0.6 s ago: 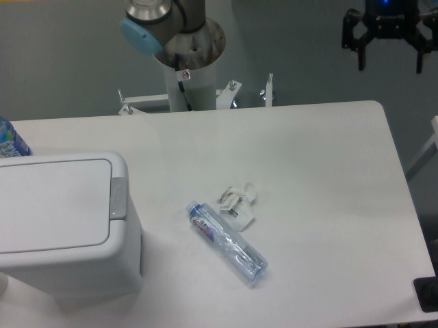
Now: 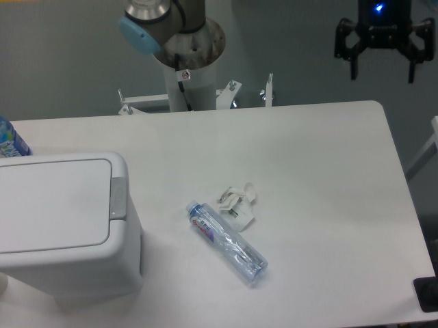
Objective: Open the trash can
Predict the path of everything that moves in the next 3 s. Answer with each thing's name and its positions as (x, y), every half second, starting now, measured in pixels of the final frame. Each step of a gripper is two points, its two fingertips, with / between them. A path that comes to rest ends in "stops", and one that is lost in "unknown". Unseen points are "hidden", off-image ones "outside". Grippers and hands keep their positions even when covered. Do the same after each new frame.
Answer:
black two-finger gripper: (354, 79)/(411, 83) (296, 137)/(353, 134) (240, 165)/(298, 162) (185, 184)/(244, 184) (131, 204)/(190, 206) (126, 206)/(185, 209) (124, 207)/(182, 210)

